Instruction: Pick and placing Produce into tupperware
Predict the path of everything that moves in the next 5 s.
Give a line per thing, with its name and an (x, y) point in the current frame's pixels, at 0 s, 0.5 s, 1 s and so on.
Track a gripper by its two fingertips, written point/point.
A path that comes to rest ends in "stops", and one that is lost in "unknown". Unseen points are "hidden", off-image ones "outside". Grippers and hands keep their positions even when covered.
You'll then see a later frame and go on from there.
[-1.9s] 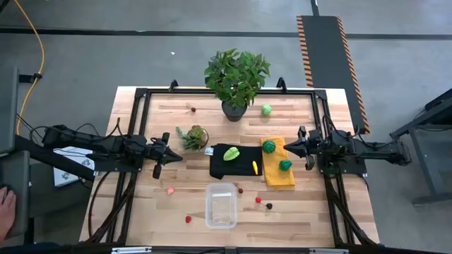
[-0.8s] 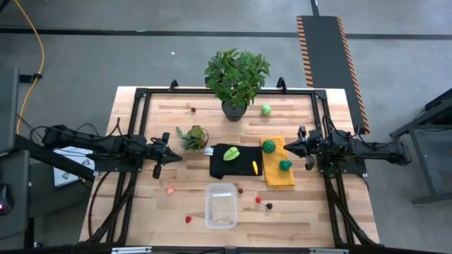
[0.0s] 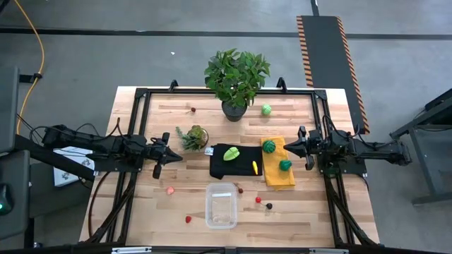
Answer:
robot's left gripper: (182, 160)/(182, 160) (182, 160)/(182, 160) (182, 160)/(182, 160) (182, 160)/(182, 160) (182, 160)/(182, 160) (184, 148)/(184, 148) (175, 128)/(175, 128) (145, 104)/(145, 104) (141, 99)/(141, 99) stops
robot's right gripper: (283, 147)/(283, 147) (283, 147)/(283, 147) (283, 147)/(283, 147) (284, 146)/(284, 146) (285, 140)/(285, 140) (304, 111)/(304, 111) (290, 99)/(291, 98) (285, 98)/(291, 94) (274, 107)/(279, 105) (275, 105)/(281, 104) (269, 110)/(277, 106)

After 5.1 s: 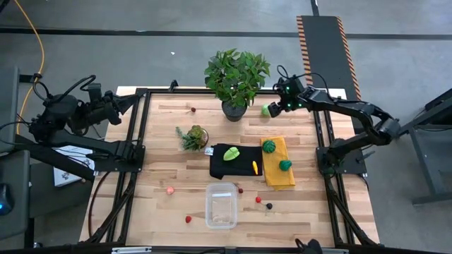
robot's right gripper: (268, 109)/(276, 104) (266, 112)/(276, 107) (263, 111)/(273, 107) (260, 110)/(270, 105) (261, 109)/(270, 104) (260, 108)/(270, 103) (259, 114)/(268, 108) stops

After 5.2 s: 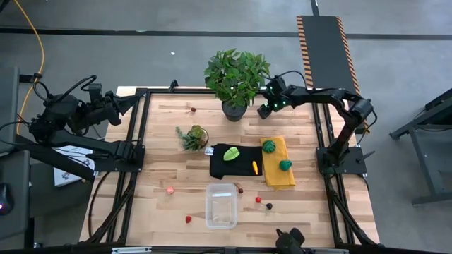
light green toy cabbage: (266, 107) hidden hidden hidden hidden (261, 162) (242, 189) (224, 198) hidden hidden hidden
robot's left gripper: (140, 96)/(140, 96) (141, 98)/(141, 98) (142, 100)/(142, 100) (144, 104)/(144, 104) (145, 113)/(145, 113) (147, 129)/(147, 129) (167, 150)/(167, 150) (160, 161)/(160, 161) (144, 156)/(144, 157) stops
robot's right gripper: (260, 111)/(266, 107) (264, 111)/(269, 106) (271, 102)/(277, 98) (279, 104)/(284, 101) (270, 133)/(271, 127) (260, 176)/(258, 167) (240, 201)/(239, 193) (218, 209)/(220, 198) (215, 206)/(219, 196) (220, 206)/(224, 196) (220, 207)/(224, 196)

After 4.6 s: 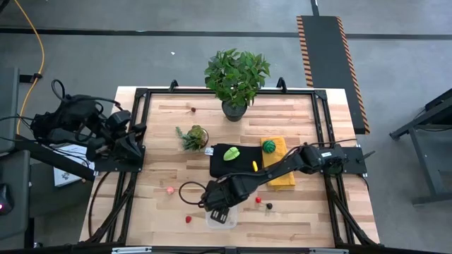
robot's left gripper: (142, 158)/(142, 158) (143, 159)/(143, 159) (144, 159)/(144, 159) (146, 156)/(146, 157) (154, 149)/(154, 149) (158, 140)/(158, 140) (162, 120)/(162, 120) (174, 123)/(174, 123) (181, 130)/(181, 130) stops
robot's right gripper: (220, 206)/(224, 196) (220, 207)/(224, 196) (219, 208)/(225, 195) (215, 182)/(222, 169) (244, 145)/(255, 133) (269, 153)/(277, 144) (289, 156)/(293, 148) (293, 159)/(294, 147) (291, 163)/(292, 151) (290, 170)/(289, 158) (285, 169)/(286, 157)

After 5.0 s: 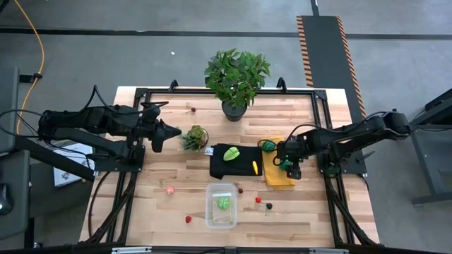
dark green toy pepper: (285, 165) (285, 165) (285, 165) (285, 165) hidden (284, 164) (281, 160) (278, 153) (278, 140) (291, 119) (297, 107)
robot's right gripper: (285, 169)/(286, 157) (285, 172)/(285, 160) (282, 174)/(283, 163) (282, 174)/(283, 163) (282, 173)/(283, 164) (281, 171)/(282, 163) (278, 167)/(280, 159) (273, 159)/(273, 152) (275, 144)/(273, 137) (289, 123)/(285, 114) (293, 114)/(292, 102)

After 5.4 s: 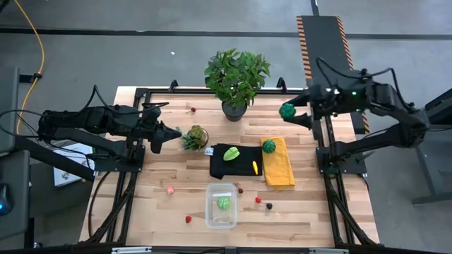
dark green toy pepper: (287, 111) (275, 122) (263, 144) (250, 167) (230, 177) (224, 188) (223, 199) (222, 202) (223, 206) (223, 212) (223, 215)
robot's left gripper: (181, 134)/(181, 134) (181, 134)/(181, 134) (181, 134)/(181, 134) (181, 136)/(181, 136) (177, 150)/(177, 150) (166, 148)/(166, 148) (166, 148)/(166, 148) (165, 149)/(165, 150) stops
robot's right gripper: (283, 119)/(282, 107) (272, 127)/(270, 116) (263, 155)/(257, 143) (252, 176)/(246, 165) (228, 185)/(226, 174) (223, 196)/(221, 185) (223, 205)/(221, 194) (223, 208)/(222, 198) (220, 209)/(220, 198) (216, 210)/(217, 198) (208, 196)/(208, 183)

